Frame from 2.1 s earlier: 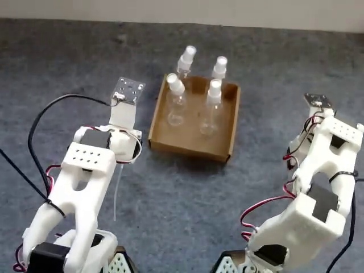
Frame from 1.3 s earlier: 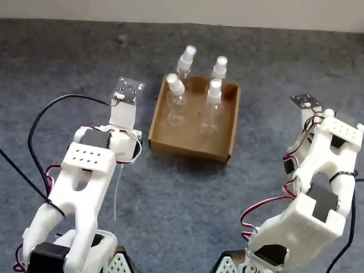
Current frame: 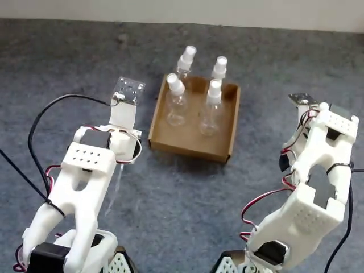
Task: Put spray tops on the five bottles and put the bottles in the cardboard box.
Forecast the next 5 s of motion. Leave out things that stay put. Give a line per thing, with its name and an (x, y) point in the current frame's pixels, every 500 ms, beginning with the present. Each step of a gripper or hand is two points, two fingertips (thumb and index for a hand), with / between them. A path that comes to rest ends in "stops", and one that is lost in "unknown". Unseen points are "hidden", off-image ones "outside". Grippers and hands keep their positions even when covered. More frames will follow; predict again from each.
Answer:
white spray top with tube: (119, 173) (143, 184) (143, 184) (140, 182) (122, 183) (106, 176) (104, 177) (103, 174) (96, 155) (88, 136) (83, 115)
left gripper: (121, 148)/(133, 151) (115, 139)/(127, 143) (138, 151)/(151, 157) (140, 156)/(152, 161) (126, 158)/(138, 162) (108, 151)/(121, 155) (108, 151)/(121, 155) (107, 149)/(119, 153) (96, 132)/(109, 136) (69, 115)/(86, 112) (52, 100)/(72, 92)
right gripper: (284, 167)/(307, 167) (281, 143)/(304, 143) (279, 150)/(303, 147) (282, 153)/(305, 148) (283, 153)/(305, 148) (283, 153)/(305, 148) (283, 153)/(305, 148) (280, 152)/(303, 148) (255, 152)/(278, 145) (193, 163)/(214, 151) (143, 173)/(162, 157)

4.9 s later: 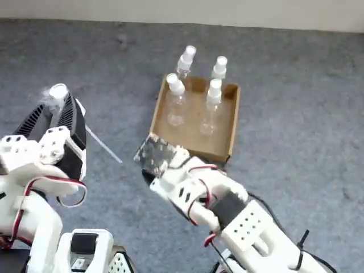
white spray top with tube: (82, 120) (87, 96) (92, 73) (96, 52) (97, 44) stops
clear plastic bottle: hidden hidden (162, 173) hidden hidden hidden hidden (281, 144) stops
left gripper: (48, 101)/(68, 93) (69, 98)/(87, 91) (84, 98)/(101, 93) (79, 110)/(94, 107) (77, 126)/(88, 124) (79, 145)/(89, 142) (82, 155)/(93, 153) (82, 156)/(93, 153) (84, 162)/(94, 160) (86, 182)/(96, 181) (87, 193)/(97, 191)
right gripper: (143, 172)/(162, 156) (142, 177)/(161, 160) (148, 179)/(167, 162) (182, 167)/(203, 153) (231, 164)/(254, 156) (268, 160)/(293, 156) (272, 151)/(301, 147) (273, 150)/(315, 145) (269, 156)/(305, 151) (267, 175)/(290, 173) (268, 197)/(284, 197)

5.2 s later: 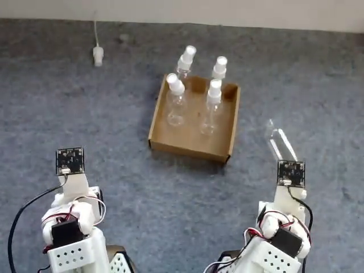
white spray top with tube: (97, 44) (97, 44) (97, 44) (97, 44) (97, 44) (97, 44) (96, 45) (119, 94) (159, 170) (165, 178) (171, 187)
human hand: outside outside outside outside outside outside (94, 69)/(103, 59) (112, 106)/(121, 96) (155, 179)/(160, 164) outside outside

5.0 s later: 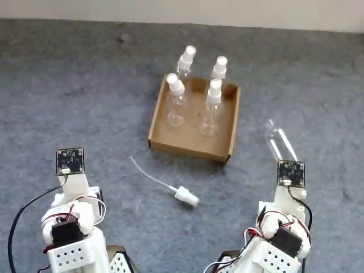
left gripper: (87, 193)/(97, 191) (87, 193)/(97, 191) (87, 193)/(97, 191) (87, 193)/(97, 191) (87, 193)/(97, 191) (87, 193)/(97, 191) (87, 193)/(97, 191) (84, 189)/(94, 188) (81, 183)/(91, 185) (85, 171)/(96, 176) (109, 163)/(123, 176)
right gripper: (268, 204)/(282, 206) (268, 204)/(282, 206) (268, 204)/(282, 206) (268, 204)/(282, 206) (268, 204)/(282, 206) (268, 204)/(282, 206) (266, 203)/(280, 205) (272, 191)/(287, 193) (280, 176)/(296, 177) (287, 155)/(307, 154) (270, 138)/(299, 131)

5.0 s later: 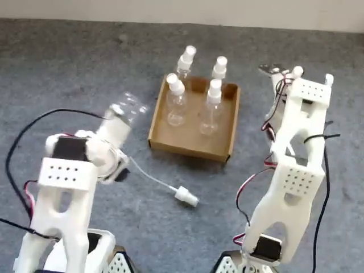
white spray top with tube: (171, 187) (171, 187) (171, 187) (171, 187) (142, 191) (102, 165) (105, 164) (108, 164) stops
clear plastic bottle: (284, 144) (288, 144) (289, 144) (290, 144) (292, 144) (301, 146) (300, 145) (299, 145) (299, 144) (305, 143) (300, 144)
left gripper: (109, 163)/(123, 176) (152, 183)/(160, 202) (169, 187)/(172, 203) (186, 191)/(185, 204) (166, 178)/(172, 188) (110, 141)/(121, 146) (110, 140)/(122, 143) (110, 138)/(122, 141) stops
right gripper: (270, 138)/(299, 131) (276, 147)/(299, 140) (278, 147)/(300, 140) (279, 147)/(301, 140) (281, 147)/(303, 140) (284, 140)/(308, 135) (282, 143)/(306, 136) (281, 146)/(304, 138) (282, 146)/(305, 139) (292, 139)/(315, 140) (289, 144)/(312, 140)

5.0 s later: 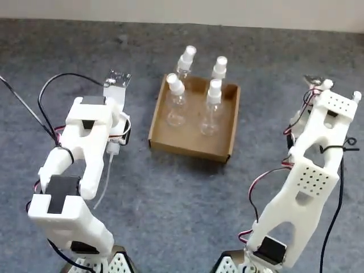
white spray top with tube: (110, 163) (110, 163) (105, 148) (99, 133) (86, 120) (75, 114) (87, 100) (98, 101) (114, 119) (129, 135) (143, 141)
clear plastic bottle: (300, 144) (296, 142) (283, 136) (270, 129) (228, 136) (164, 162) (158, 161) (154, 161) (153, 161) (157, 159) (163, 164)
left gripper: (110, 137)/(122, 139) (110, 137)/(122, 139) (103, 122)/(116, 124) (97, 106)/(110, 108) (76, 95)/(93, 94) (36, 91)/(60, 80) (49, 81)/(70, 67) (62, 81)/(83, 67) (89, 102)/(110, 94) (108, 119)/(128, 113) (122, 125)/(141, 119)
right gripper: (289, 144)/(312, 140) (288, 138)/(310, 134) (272, 128)/(294, 124) (256, 118)/(278, 113) (210, 130)/(232, 119) (147, 167)/(167, 150) (137, 166)/(156, 148) (134, 169)/(153, 151) (132, 168)/(152, 150) (133, 161)/(154, 144) (142, 168)/(162, 152)

